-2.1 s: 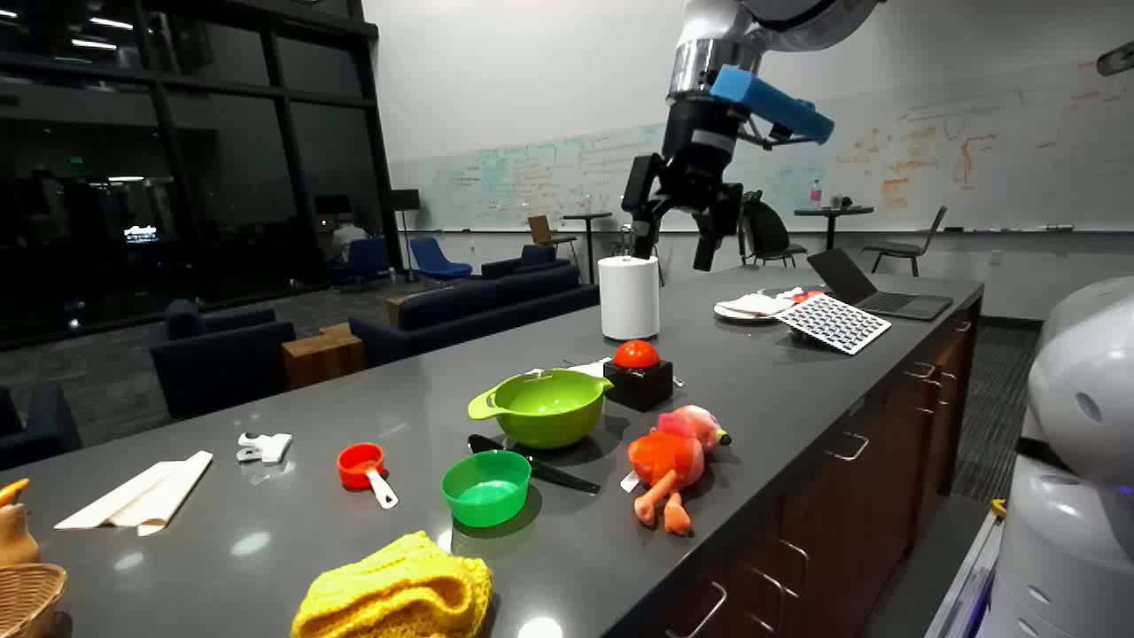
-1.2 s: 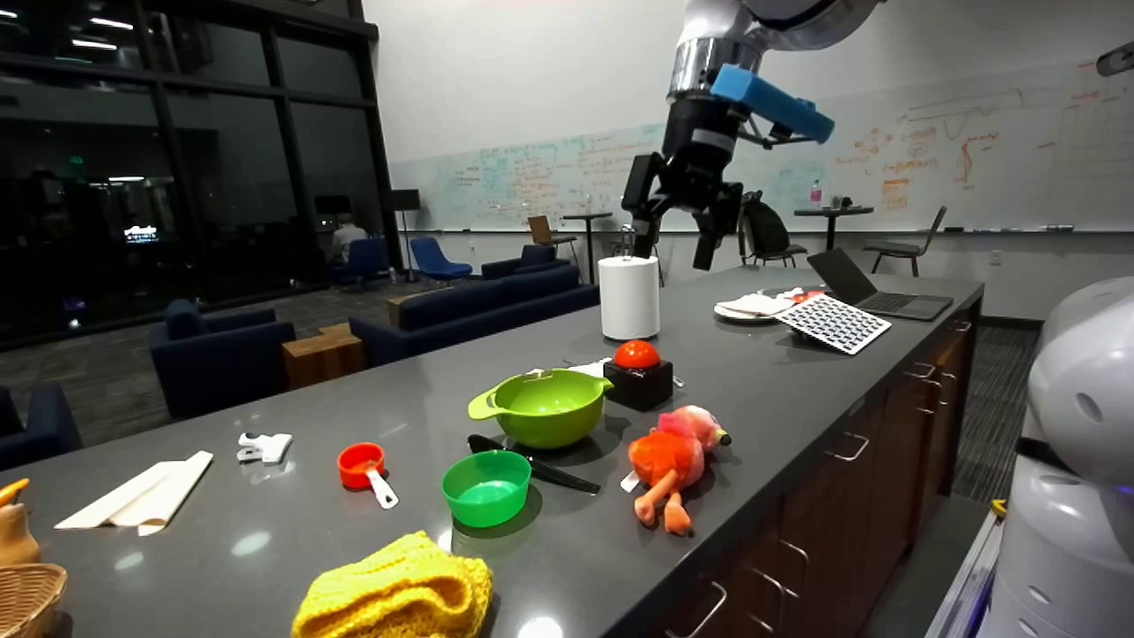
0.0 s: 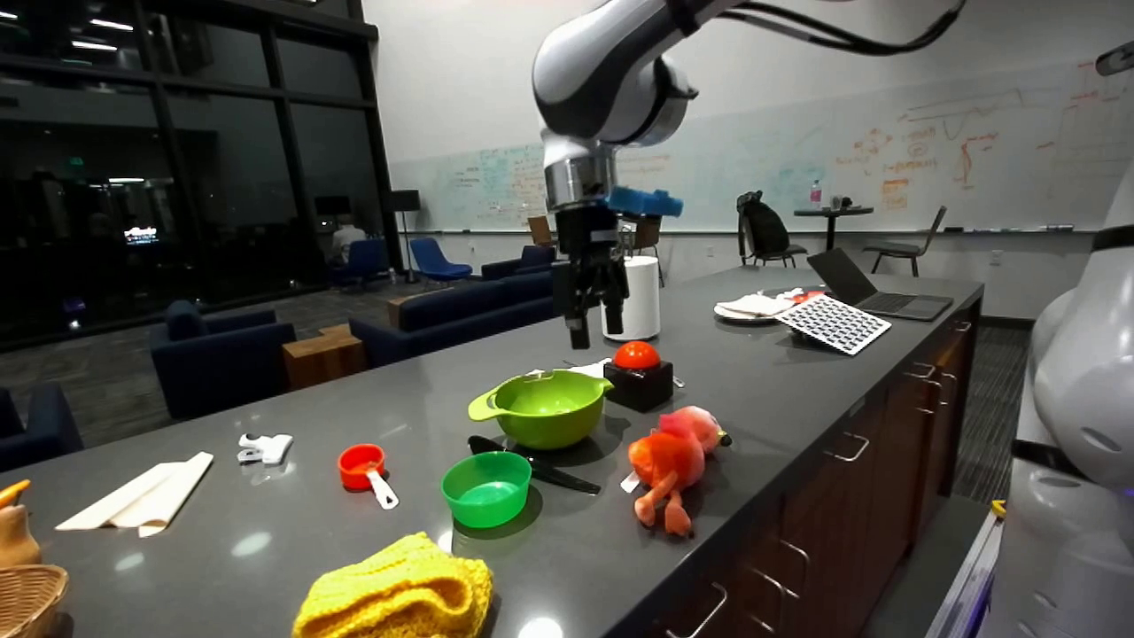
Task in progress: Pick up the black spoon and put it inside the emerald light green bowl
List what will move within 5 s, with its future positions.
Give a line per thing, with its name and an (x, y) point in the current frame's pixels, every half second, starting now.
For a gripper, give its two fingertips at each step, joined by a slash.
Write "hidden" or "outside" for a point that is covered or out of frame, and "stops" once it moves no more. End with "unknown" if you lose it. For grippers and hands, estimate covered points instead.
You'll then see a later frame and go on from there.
gripper: (616, 335)/(585, 348) (585, 348)/(553, 361) (580, 358)/(546, 373) (583, 409)/(547, 426) (578, 439)/(545, 458) (564, 456)/(532, 476) (558, 451)/(527, 472) (549, 436)/(512, 460) (591, 467)/(543, 499) (628, 476)/(588, 511) (618, 453)/(587, 482)

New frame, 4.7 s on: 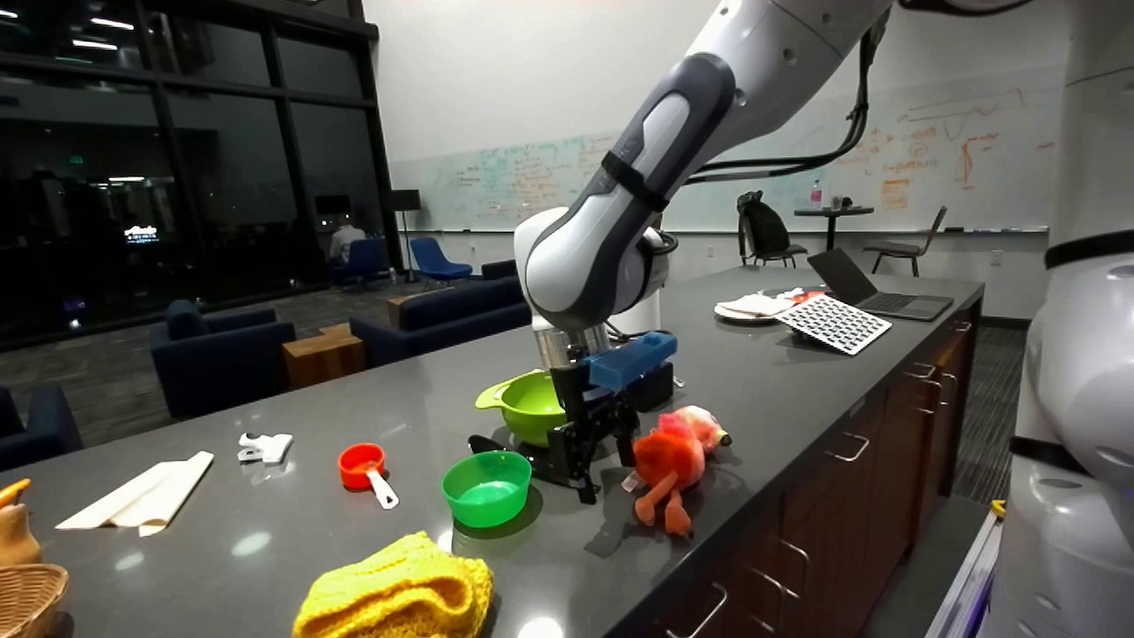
black spoon: (528, 463) (528, 463) (528, 463) (528, 463) (528, 463) (519, 468) (502, 474) (487, 471) (486, 435) (492, 397) (526, 360)
small translucent green bowl: (485, 489) (485, 489) (484, 490) (481, 492) (475, 493) (475, 493) (459, 502) (442, 510) stops
gripper: (627, 467)/(591, 501) (609, 451)/(580, 478) (581, 457)/(554, 478) (562, 464)/(535, 481) (554, 470)/(529, 487) (541, 481)/(531, 487) (523, 494)/(521, 495) (503, 499)/(501, 500) (503, 470)/(501, 471) (512, 413)/(510, 415) (546, 370)/(544, 371)

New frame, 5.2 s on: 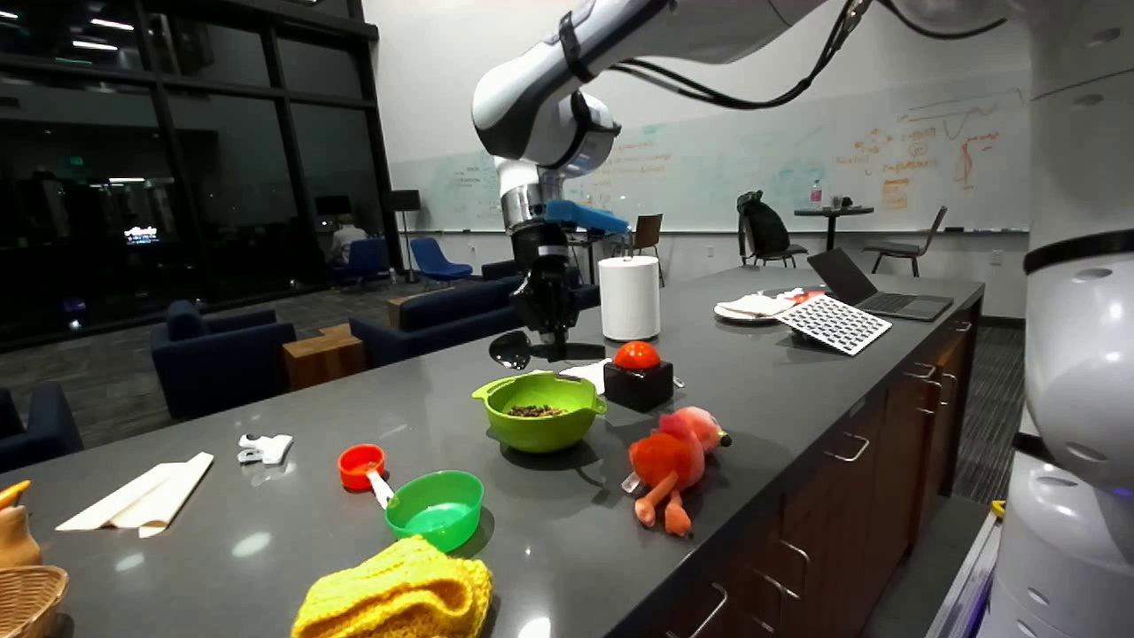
black spoon: (540, 351) (568, 358) (577, 383) (568, 404) stops
gripper: (559, 361)/(558, 362) (588, 363)/(586, 363) (599, 392)/(598, 391) (590, 415)/(588, 415) (587, 422)/(571, 414) (588, 415)/(554, 399) (575, 400)/(536, 389) (568, 387)/(525, 387) (531, 384)/(482, 398) (502, 390)/(449, 411) (481, 391)/(425, 418)

